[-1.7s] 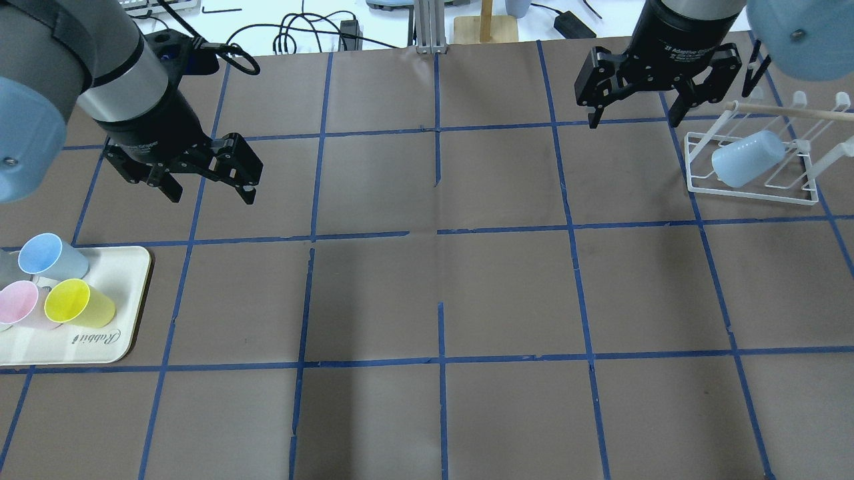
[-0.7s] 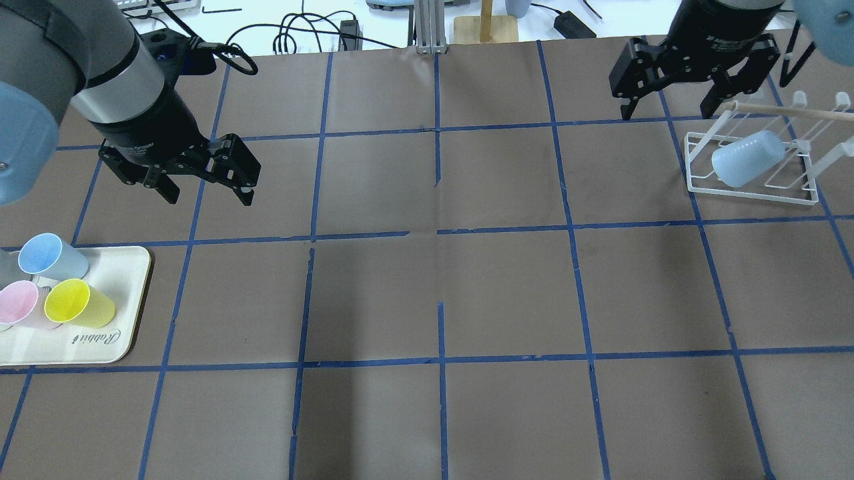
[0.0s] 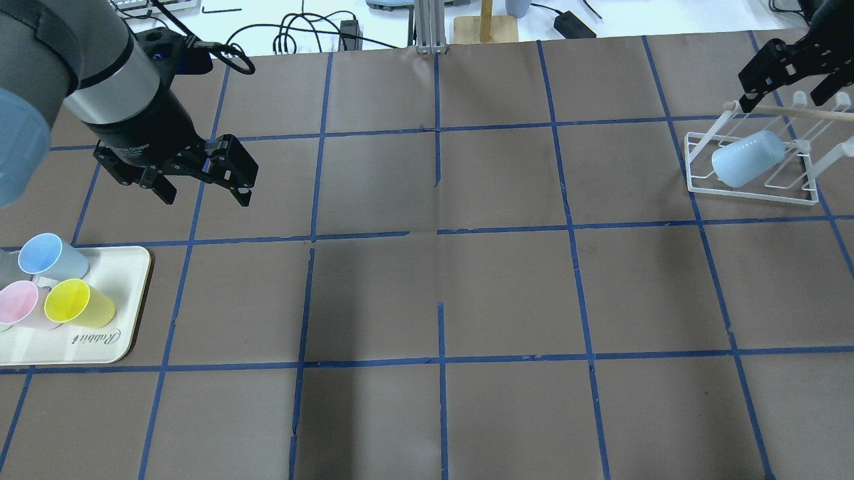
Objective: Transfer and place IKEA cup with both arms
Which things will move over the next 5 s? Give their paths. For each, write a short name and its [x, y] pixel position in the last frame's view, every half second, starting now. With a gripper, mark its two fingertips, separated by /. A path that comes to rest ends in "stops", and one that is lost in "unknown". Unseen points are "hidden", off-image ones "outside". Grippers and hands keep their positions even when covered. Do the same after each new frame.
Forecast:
light blue plastic cup: [747, 159] [747, 159] [747, 159] [747, 159] [747, 159] [747, 159] [747, 159] [747, 158] [748, 157] [751, 154] [771, 137]
robot's left gripper: [176, 198]/[244, 200] [173, 196]/[241, 198] [167, 196]/[236, 199] [162, 197]/[231, 201] [169, 208]/[236, 211] [161, 212]/[229, 213] [158, 211]/[226, 212] [156, 213]/[223, 213] [151, 212]/[219, 213] stops
robot's right gripper: [747, 107]/[814, 100] [768, 128]/[819, 108] [760, 152]/[798, 122] [748, 161]/[783, 130] [740, 159]/[774, 129] [735, 159]/[768, 130] [733, 159]/[764, 132] [738, 160]/[769, 132] [746, 161]/[774, 136] [749, 158]/[773, 137] [770, 141]/[795, 118]

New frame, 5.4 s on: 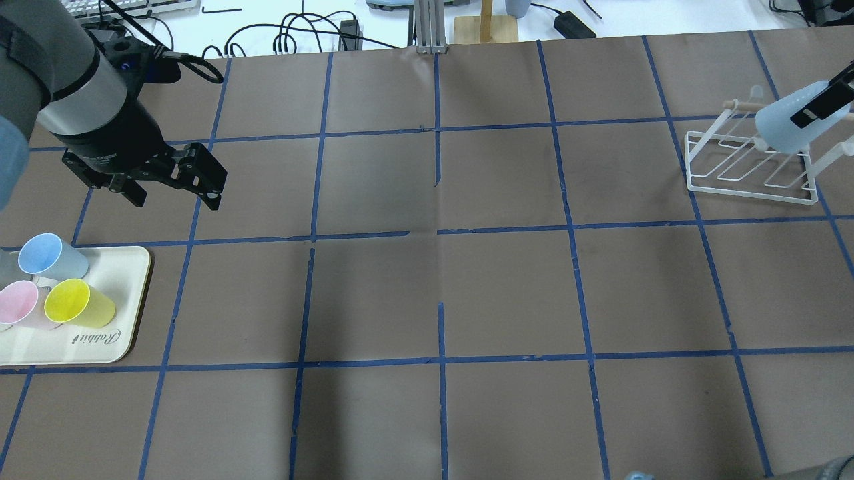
light blue plastic cup: [799, 117] [722, 97] [644, 77] [566, 57] [507, 47] [462, 39] [451, 34] [438, 33] [433, 29] stops
robot's left gripper: [147, 200]/[214, 203] [198, 189]/[259, 188] [249, 172]/[303, 160] [309, 133]/[348, 89] [350, 87]/[368, 9] [374, 46]/outside [384, 43]/outside [389, 27]/outside [422, 40]/outside [433, 28]/outside [437, 9]/outside
robot's right gripper: [798, 120]/[824, 97] [751, 96]/[771, 79] [679, 62]/[688, 54] [577, 51]/[583, 46] [509, 48]/[516, 42] [470, 36]/[478, 31] [462, 29]/[471, 24] [447, 36]/[457, 30] [442, 25]/[452, 21] stops

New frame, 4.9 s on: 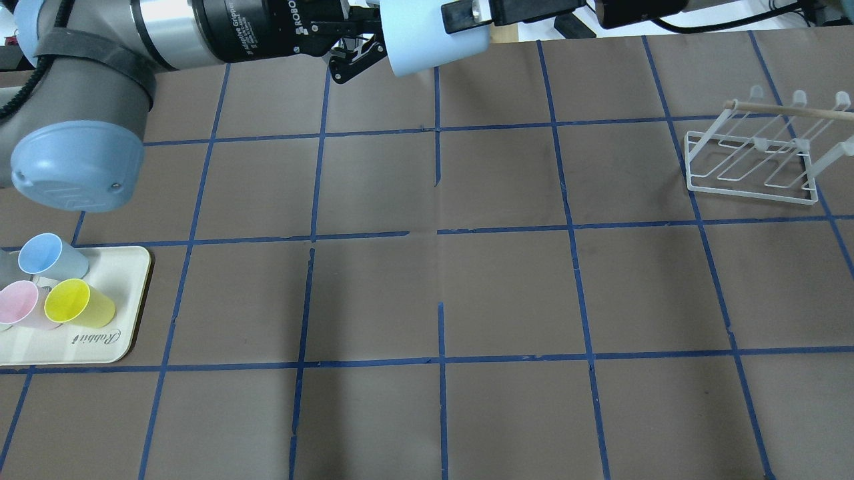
light blue plastic cup: [432, 25] [434, 30] [424, 25] [394, 33] [340, 77] [283, 133] [190, 194] [118, 223] [90, 230] [90, 243] [93, 255]
robot's left gripper: [437, 9]/outside [437, 8]/outside outside outside [342, 49]/[342, 47] [296, 114]/[297, 112] [211, 186]/[212, 186] [112, 230]/[114, 230] [103, 228]/[105, 228] [106, 240]/[107, 241] [106, 251]/[109, 251]
robot's right gripper: [442, 20]/[453, 19] [449, 15]/[463, 16] [452, 15]/[466, 16] [488, 72]/[506, 64] [550, 143]/[579, 129] [600, 148]/[651, 136] [603, 124]/[670, 118] [584, 101]/[654, 102] [567, 101]/[638, 103] [569, 103]/[640, 105] [581, 105]/[652, 105]

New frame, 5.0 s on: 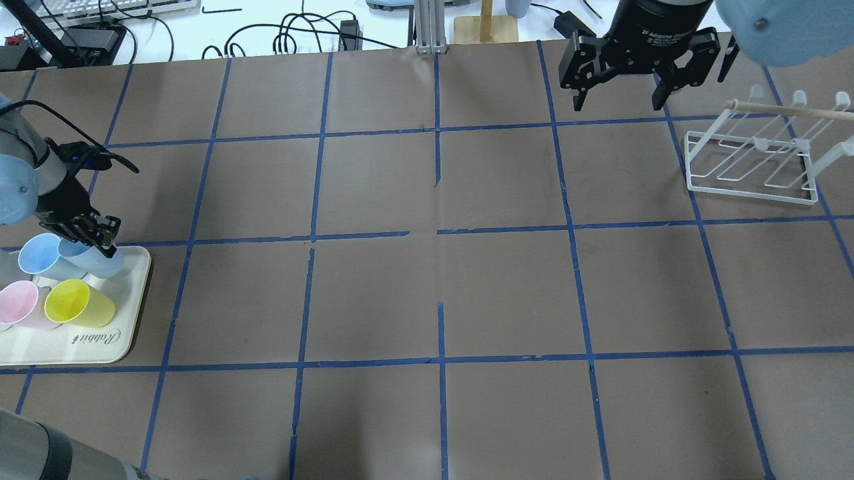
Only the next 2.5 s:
robot's left gripper: [106, 251]/[109, 252] [90, 256]/[114, 258] [64, 219]/[112, 221] [105, 166]/[166, 167] [177, 176]/[244, 181] [188, 193]/[257, 200]
robot's right gripper: [581, 106]/[652, 106] [584, 111]/[656, 111] [587, 113]/[659, 114] [589, 119]/[660, 121] stops

